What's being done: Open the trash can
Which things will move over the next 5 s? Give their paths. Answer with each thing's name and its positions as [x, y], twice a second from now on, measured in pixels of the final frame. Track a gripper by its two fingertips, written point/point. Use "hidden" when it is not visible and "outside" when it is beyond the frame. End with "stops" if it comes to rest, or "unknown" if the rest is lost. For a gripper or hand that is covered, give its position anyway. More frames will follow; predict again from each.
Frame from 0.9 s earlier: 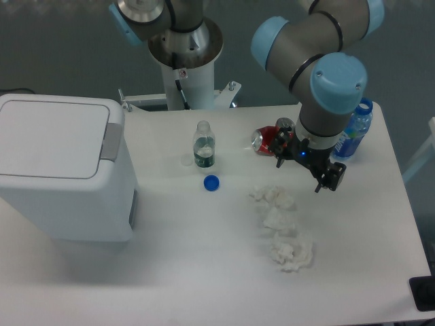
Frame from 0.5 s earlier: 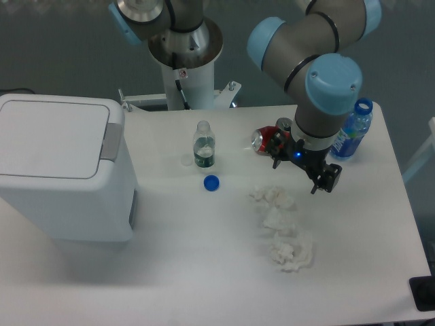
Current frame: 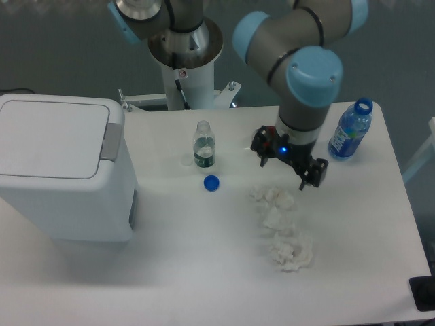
white trash can lid: [50, 139] [50, 139] [50, 139] [50, 139] [50, 139] [50, 139] [50, 139] [50, 139] [50, 139] [50, 139] [30, 120]
gripper: [300, 187]/[264, 166] [278, 172]/[240, 154] [214, 164]/[182, 150] [174, 157]/[174, 157] [145, 148]/[145, 148] [125, 148]/[125, 148] [117, 139]/[116, 139] [117, 142]/[116, 142] [115, 143]/[114, 143] [115, 145]/[115, 145] [116, 147]/[116, 147]

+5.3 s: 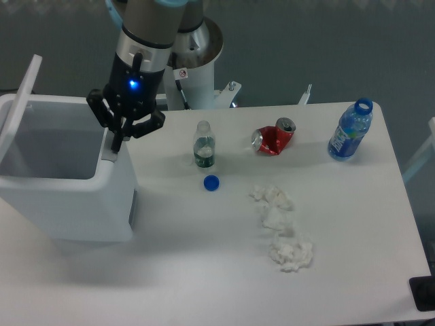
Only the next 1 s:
white trash can lid: [18, 109] [5, 117] [5, 118]
gripper: [117, 148]/[117, 148] [141, 150]/[96, 135] [192, 147]/[143, 136]

